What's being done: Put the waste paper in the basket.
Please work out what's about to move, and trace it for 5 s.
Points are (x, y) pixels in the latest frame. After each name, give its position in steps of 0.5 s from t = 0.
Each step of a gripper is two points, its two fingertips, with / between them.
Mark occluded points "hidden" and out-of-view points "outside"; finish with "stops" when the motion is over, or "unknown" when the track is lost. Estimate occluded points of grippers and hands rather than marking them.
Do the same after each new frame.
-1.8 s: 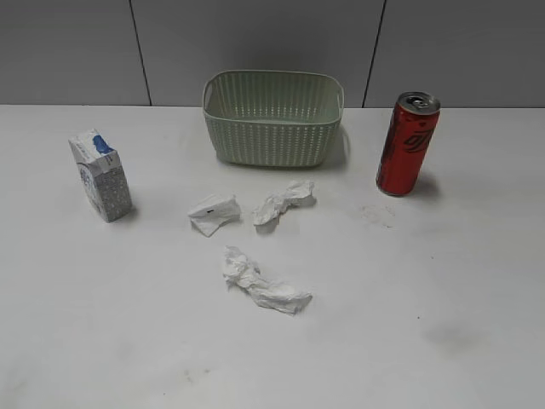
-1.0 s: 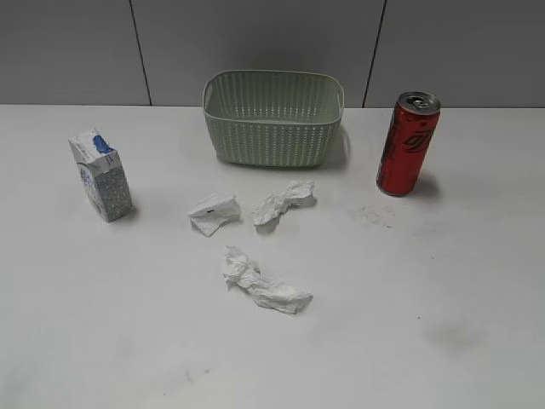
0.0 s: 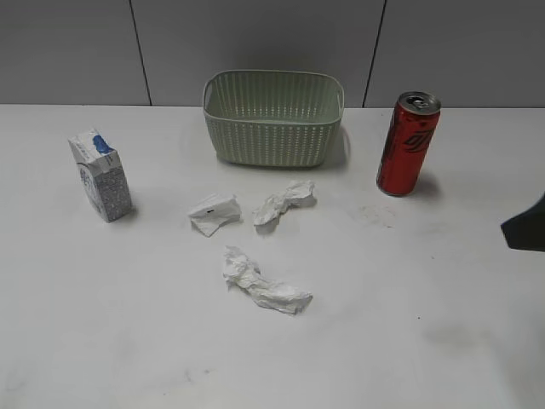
long twisted white tissue: (264, 283) (264, 283) (264, 283) (268, 284) (270, 217) (268, 110) (267, 29) hidden hidden hidden hidden
robot's left gripper: outside outside outside outside outside outside outside outside outside outside (78, 105)/(107, 144)
robot's right gripper: (526, 236)/outside (337, 236)/(369, 209) (232, 260)/(269, 238) (234, 277)/(270, 258) (245, 279)/(255, 274) (227, 109)/(230, 108) (242, 35)/(245, 34) (248, 90)/(286, 73) (273, 86)/(312, 69) (356, 121)/(399, 104) (538, 159)/outside

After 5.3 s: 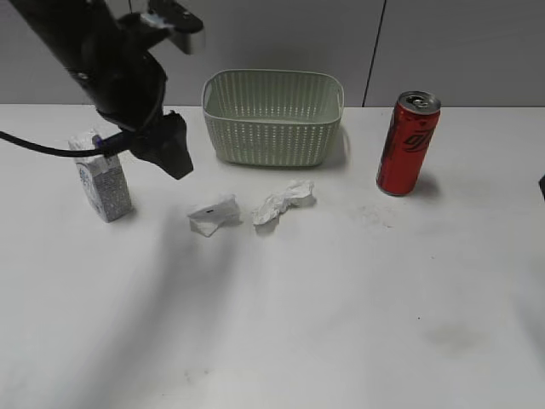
small folded white tissue: (215, 214) (215, 214) (216, 195) (220, 101) (230, 2) hidden (241, 129) stops
robot's left gripper: (162, 140)/(183, 171) (196, 191)/(211, 218) (210, 204)/(220, 220) (223, 85)/(223, 85) (232, 49)/(234, 50) (235, 85)/(265, 108) outside outside outside stops
robot's right gripper: outside outside outside outside outside outside outside (475, 109)/(527, 104) (311, 136)/(354, 137) (270, 185)/(308, 185) (262, 201)/(297, 201)

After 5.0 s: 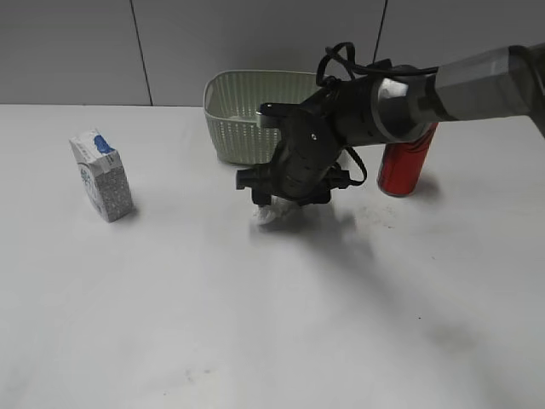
crumpled white tissue: (283, 204) (268, 177) (265, 129) (277, 102) (276, 122) stops
robot's right gripper: (262, 202)/(297, 201) (268, 190)/(272, 189) (261, 10)/(264, 9) (276, 76)/(302, 74) (312, 16)/(359, 8) (429, 61)/(476, 57) outside outside outside outside outside

